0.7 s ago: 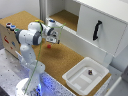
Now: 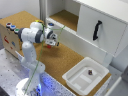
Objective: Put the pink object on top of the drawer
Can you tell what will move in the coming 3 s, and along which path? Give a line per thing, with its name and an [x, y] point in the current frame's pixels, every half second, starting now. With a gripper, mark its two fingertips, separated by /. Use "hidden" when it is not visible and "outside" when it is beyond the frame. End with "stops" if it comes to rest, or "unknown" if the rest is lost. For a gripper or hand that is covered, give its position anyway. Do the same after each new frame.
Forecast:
pink cube: [49, 46] [49, 46] [48, 42] [48, 37] [43, 30] [38, 26] hidden
gripper: [53, 44]/[47, 43] [54, 45]/[48, 44] [52, 44]/[49, 44] [52, 38]/[50, 38] [45, 26]/[43, 27] [36, 23]/[34, 24] [32, 22]/[30, 22]

